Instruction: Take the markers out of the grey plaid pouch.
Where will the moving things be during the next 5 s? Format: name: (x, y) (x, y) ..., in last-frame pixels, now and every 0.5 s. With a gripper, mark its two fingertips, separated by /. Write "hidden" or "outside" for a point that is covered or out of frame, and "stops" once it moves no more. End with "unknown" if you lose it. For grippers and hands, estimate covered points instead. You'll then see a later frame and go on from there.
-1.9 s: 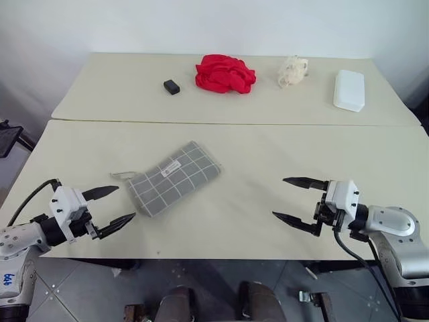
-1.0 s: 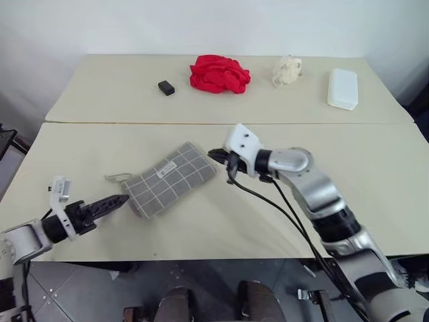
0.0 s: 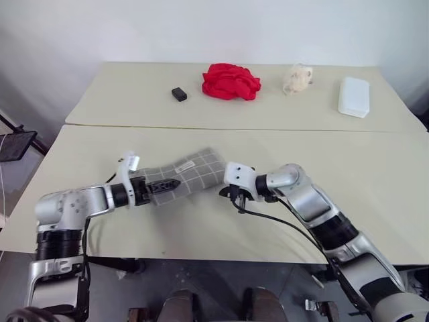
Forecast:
grey plaid pouch: (184, 176) (200, 175) (207, 184) (219, 203) (219, 202) (220, 201) (222, 202) (224, 201) (227, 195) (232, 171) (238, 154)
left gripper: (176, 184)/(181, 182) (199, 189)/(204, 188) (199, 205)/(204, 204) (202, 215)/(207, 215) (188, 197)/(193, 195) (186, 192)/(191, 189) (192, 195)/(198, 192) (198, 197)/(202, 195) (202, 188)/(206, 188) (207, 168)/(211, 169) (214, 153)/(218, 156)
right gripper: (221, 192)/(219, 193) (233, 188)/(230, 187) (243, 184)/(240, 182) (238, 194)/(235, 192) (241, 196)/(238, 194) (243, 197)/(240, 194) (244, 196)/(241, 193) (245, 196)/(243, 193) (247, 189)/(244, 189) (248, 157)/(241, 167) (242, 131)/(230, 146)

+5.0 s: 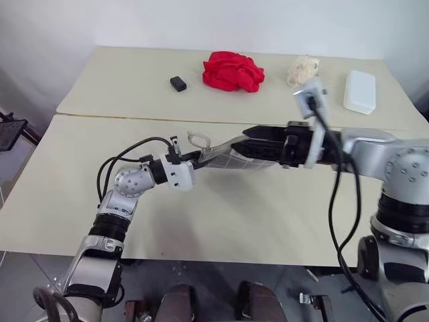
grey plaid pouch: (238, 154) (240, 152) (243, 151) (245, 157) (228, 164) (229, 164) (251, 169) (275, 179) (274, 185) (275, 187) (271, 187)
left gripper: (214, 153)/(218, 156) (215, 155)/(219, 158) (216, 156)/(220, 160) (216, 162)/(220, 165) (196, 165)/(200, 166) (197, 167)/(201, 167) (218, 172)/(223, 174) (240, 174)/(244, 178) (241, 184)/(245, 189) (240, 188)/(244, 192) (240, 190)/(244, 194)
right gripper: (242, 131)/(230, 146) (232, 131)/(224, 140) (223, 130)/(218, 135) (225, 124)/(223, 125) (288, 131)/(286, 132) (320, 141)/(316, 146) (355, 146)/(349, 157) (287, 163)/(285, 166) (283, 176)/(281, 178) (289, 172)/(288, 175) (277, 182)/(276, 187)

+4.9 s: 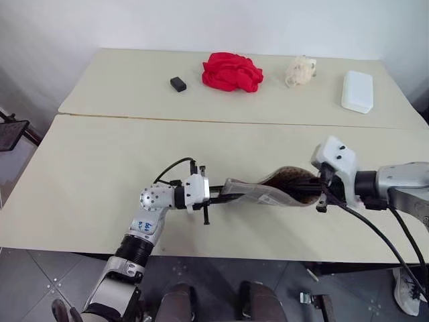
grey plaid pouch: (272, 188) (266, 186) (259, 184) (255, 183) (252, 184) (248, 181) (248, 176) (249, 172) (249, 174) (249, 177) (249, 180)
left gripper: (241, 189)/(245, 194) (238, 191)/(240, 197) (235, 193)/(236, 200) (233, 194)/(234, 202) (232, 196)/(232, 204) (230, 196)/(231, 202) (228, 190)/(229, 195) (225, 186)/(226, 191) (222, 188)/(225, 193) stops
right gripper: (280, 182)/(279, 187) (264, 180)/(263, 188) (249, 178)/(247, 189) (239, 178)/(238, 191) (234, 180)/(234, 193) (232, 179)/(230, 190) (237, 178)/(235, 184) (242, 177)/(240, 181) (244, 178)/(241, 183) (246, 168)/(236, 185) (247, 160)/(235, 186)

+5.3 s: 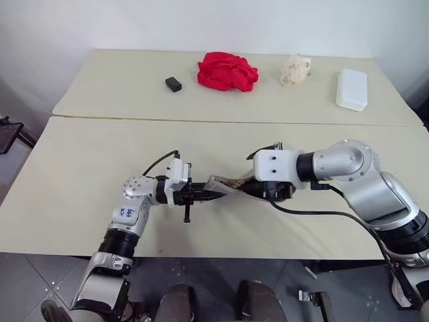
grey plaid pouch: (249, 181) (251, 178) (251, 178) (250, 178) (247, 177) stops
green highlighter: hidden (255, 186) (255, 185) hidden hidden hidden hidden hidden (257, 178) (261, 173) (279, 171)
left gripper: (225, 190)/(227, 195) (223, 188)/(226, 192) (223, 187)/(225, 191) (225, 188)/(229, 192) (224, 188)/(226, 193) (224, 188)/(226, 193) (224, 188)/(226, 193) (224, 188)/(226, 193) (221, 187)/(223, 191) (218, 185)/(221, 190) (215, 186)/(219, 190)
right gripper: (246, 159)/(235, 188) (262, 150)/(256, 178) (267, 174)/(271, 190) (239, 180)/(238, 185) (231, 171)/(229, 189) (226, 171)/(226, 190) (224, 172)/(225, 191) (227, 178)/(229, 191) (240, 177)/(241, 186) (249, 168)/(251, 182) (270, 162)/(270, 179)

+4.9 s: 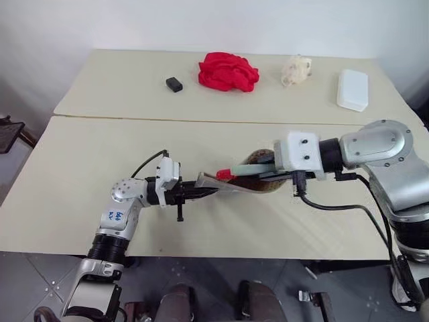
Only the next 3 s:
grey plaid pouch: (243, 176) (247, 175) (247, 176) (210, 166) (163, 152) (139, 156) (135, 162)
black marker with red cap: (249, 174) (318, 174) (343, 195) (340, 194) (340, 190) (338, 188) (336, 187)
green highlighter: (263, 168) (343, 181) (371, 209) (364, 213) (359, 215) (356, 215) (354, 214)
left gripper: (216, 185)/(219, 189) (213, 188)/(217, 191) (214, 188)/(219, 192) (183, 176)/(187, 177) (144, 161)/(147, 159) (114, 170)/(123, 177) (99, 182)/(118, 205)
right gripper: (257, 161)/(259, 179) (322, 164)/(316, 177) (342, 189)/(339, 196) (322, 182)/(316, 200) (302, 169)/(291, 200) (292, 174)/(281, 209) (289, 181)/(278, 215)

